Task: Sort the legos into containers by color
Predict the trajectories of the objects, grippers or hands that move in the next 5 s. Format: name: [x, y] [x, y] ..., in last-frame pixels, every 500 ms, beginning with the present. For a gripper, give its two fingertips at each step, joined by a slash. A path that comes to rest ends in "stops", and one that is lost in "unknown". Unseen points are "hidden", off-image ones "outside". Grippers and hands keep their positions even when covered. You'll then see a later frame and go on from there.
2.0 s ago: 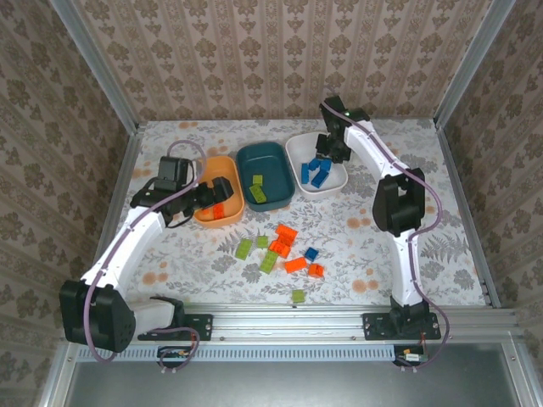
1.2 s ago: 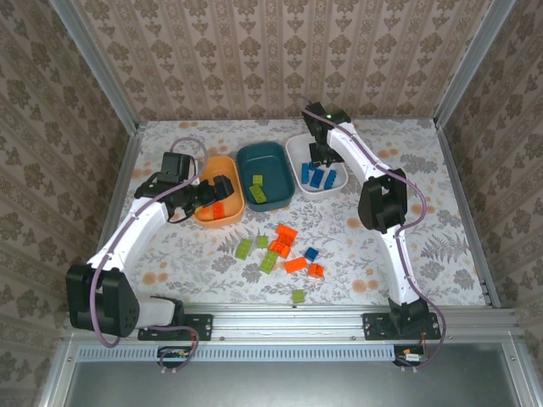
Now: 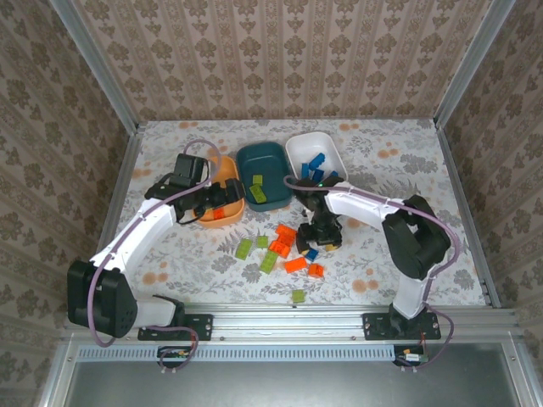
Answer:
small blue square brick: [311, 254] [312, 253] [315, 248] [312, 233] [275, 194] [298, 161] [309, 155] [303, 156] stops
robot's left gripper: [215, 203]/[241, 193] [213, 206]/[239, 196] [211, 206]/[237, 196] [212, 205]/[238, 195] [203, 203]/[228, 191] [201, 206]/[226, 194] [205, 203]/[231, 192] [214, 204]/[241, 196] [216, 208]/[242, 201] stops
robot's right gripper: [306, 252]/[326, 250] [303, 256]/[321, 253] [309, 249]/[321, 248] [309, 230]/[320, 230] [270, 189]/[280, 192] [304, 147]/[313, 152] [307, 145]/[321, 154] [311, 147]/[328, 155] [307, 242]/[320, 230] [317, 272]/[316, 250] [318, 281]/[316, 258]

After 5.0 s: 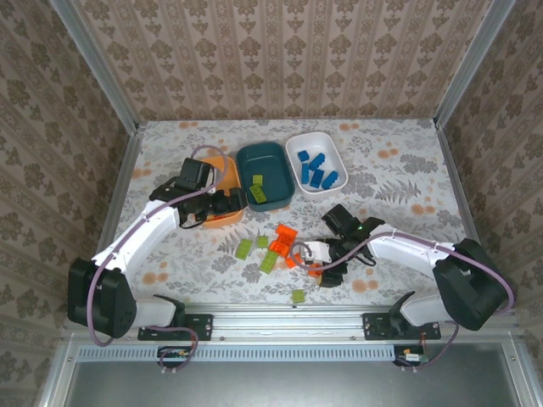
small orange square brick: [316, 270] [307, 251] [299, 231] [290, 211] [237, 197] [214, 193] [213, 192] hidden hidden hidden hidden
robot's left gripper: [216, 210]/[242, 203] [214, 211]/[241, 203] [212, 210]/[238, 202] [208, 209]/[234, 200] [181, 203]/[207, 189] [166, 205]/[196, 194] [178, 208]/[205, 194] [217, 212]/[245, 213] [217, 217]/[245, 214] [216, 219]/[243, 215] [211, 221]/[238, 216]
robot's right gripper: [318, 281]/[316, 258] [315, 278]/[314, 259] [314, 267]/[314, 257] [291, 217]/[293, 208] [236, 201]/[238, 193] [217, 205]/[221, 189] [245, 157]/[257, 146] [286, 226]/[296, 208] [308, 292]/[306, 268] [308, 301]/[303, 279] [302, 304]/[297, 283]

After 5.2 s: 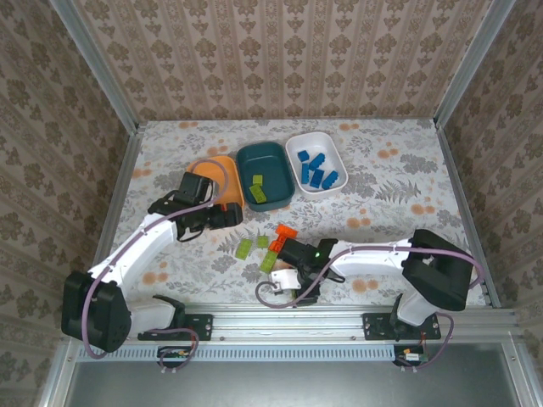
small green square brick: [297, 295] [298, 255] [299, 215] [273, 177] [271, 180] [274, 186] stops
robot's left gripper: [209, 221]/[237, 216] [205, 220]/[233, 214] [199, 217]/[225, 208] [203, 217]/[230, 210] [207, 224]/[235, 221] [216, 225]/[244, 225] [222, 227]/[250, 228] [223, 224]/[250, 226] [220, 225]/[248, 226] stops
robot's right gripper: [299, 300]/[296, 283] [298, 287]/[298, 278] [296, 220]/[301, 214] [263, 165]/[270, 164] [259, 177]/[273, 179] [263, 175]/[278, 175] [294, 230]/[299, 214] [302, 267]/[297, 250] [302, 267]/[296, 251] [299, 263]/[296, 251] [308, 256]/[306, 246]

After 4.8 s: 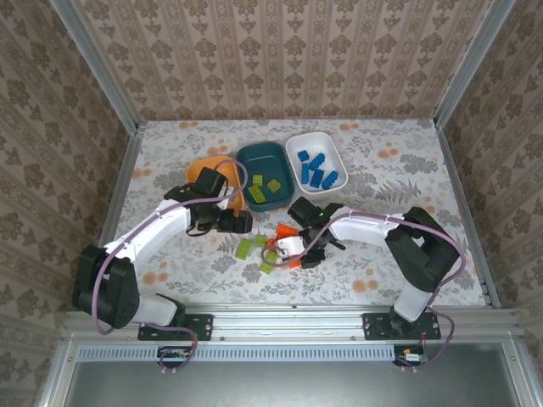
long orange brick: [297, 260] [298, 232] [249, 195] [220, 196] [228, 206] [230, 209] [230, 209] [230, 209] [230, 209] [230, 209] hidden
long orange brick: [284, 239] [284, 239] [284, 239] [284, 239] [284, 239] [284, 239] [284, 239] [284, 239] [287, 238] [310, 244] [313, 241]
robot's left gripper: [219, 225]/[246, 227] [203, 214]/[229, 207] [188, 215]/[211, 201] [186, 217]/[209, 203] [186, 217]/[209, 203] [194, 217]/[218, 206] [222, 216]/[249, 217] stops
robot's right gripper: [303, 263]/[300, 254] [303, 240]/[303, 230] [253, 201]/[255, 193] [224, 202]/[229, 192] [228, 202]/[233, 191] [261, 200]/[269, 191] [286, 223]/[301, 223] [287, 228]/[302, 223] [285, 235]/[299, 227] [317, 241]/[332, 234] [309, 247]/[324, 240]

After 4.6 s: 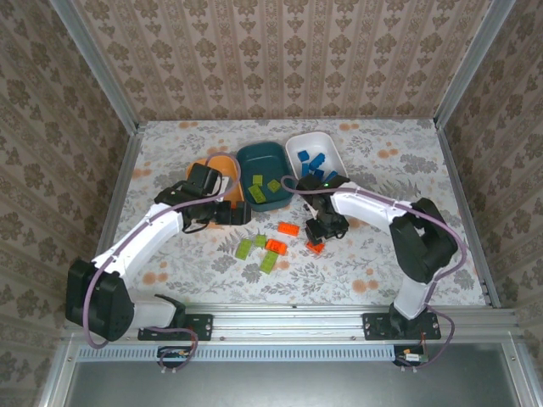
long orange brick: [316, 245] [312, 240] [308, 236] [281, 208] [235, 199] [226, 195] stops
robot's left gripper: [218, 215]/[246, 215] [218, 215]/[246, 215] [212, 216]/[239, 214] [201, 212]/[228, 207] [190, 211]/[216, 202] [186, 216]/[212, 207] stops
robot's right gripper: [317, 242]/[333, 235] [309, 249]/[324, 241] [312, 246]/[318, 242] [278, 208]/[285, 207] [227, 193]/[233, 193] [222, 198]/[235, 198] [237, 200]/[250, 195] [276, 246]/[285, 233] [288, 259]/[295, 244] [285, 260]/[292, 245] [278, 254]/[285, 242]

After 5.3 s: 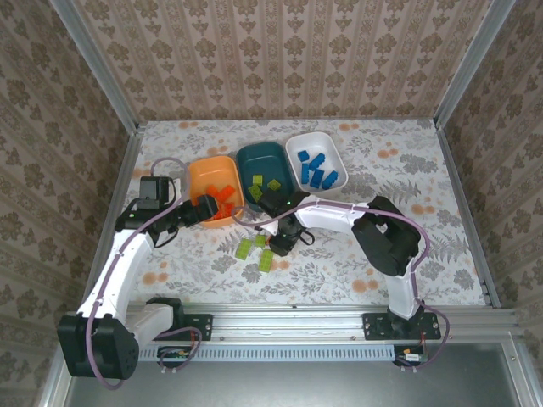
long orange brick: [275, 243] [260, 221] [245, 199] [231, 177] [225, 187] [226, 183] stops
robot's right gripper: [280, 250]/[284, 243] [295, 241]/[301, 236] [262, 191]/[268, 190] [227, 187]/[233, 188] [223, 196]/[229, 198] [221, 194]/[231, 197] [231, 190]/[243, 189] [275, 170]/[303, 159] [299, 232]/[318, 213] [296, 247]/[310, 225] [289, 239]/[302, 218]

